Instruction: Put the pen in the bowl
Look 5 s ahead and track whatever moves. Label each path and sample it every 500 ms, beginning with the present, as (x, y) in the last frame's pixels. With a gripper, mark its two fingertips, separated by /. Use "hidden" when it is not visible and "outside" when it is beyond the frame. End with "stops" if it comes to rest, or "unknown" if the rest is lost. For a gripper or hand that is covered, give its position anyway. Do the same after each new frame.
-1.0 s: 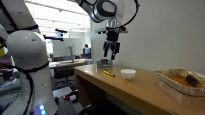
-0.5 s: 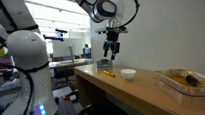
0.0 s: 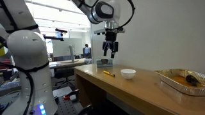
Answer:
yellow pen: (109, 74) (109, 74) (109, 74) (109, 74) (109, 74) (109, 74) (109, 74) (111, 73) (112, 71) (113, 67) (118, 63)
gripper: (112, 58)/(105, 56) (110, 59)/(102, 59) (109, 63)/(100, 64) (110, 65)/(102, 67) (109, 67)/(103, 69) (107, 69)/(103, 71) (108, 70)/(105, 72) (108, 72)/(107, 72) (108, 71)/(107, 72) (109, 65)/(107, 65) (114, 61)/(113, 61)

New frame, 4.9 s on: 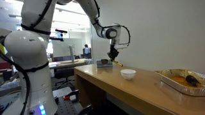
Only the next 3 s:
yellow pen: (117, 63) (122, 63) (123, 64) (124, 67) (125, 69) stops
gripper: (113, 61)/(112, 61) (119, 60)/(117, 61) (120, 60)/(118, 61) (122, 63)/(120, 64) (124, 66)/(121, 66) (125, 62)/(118, 62) (121, 56)/(111, 57)

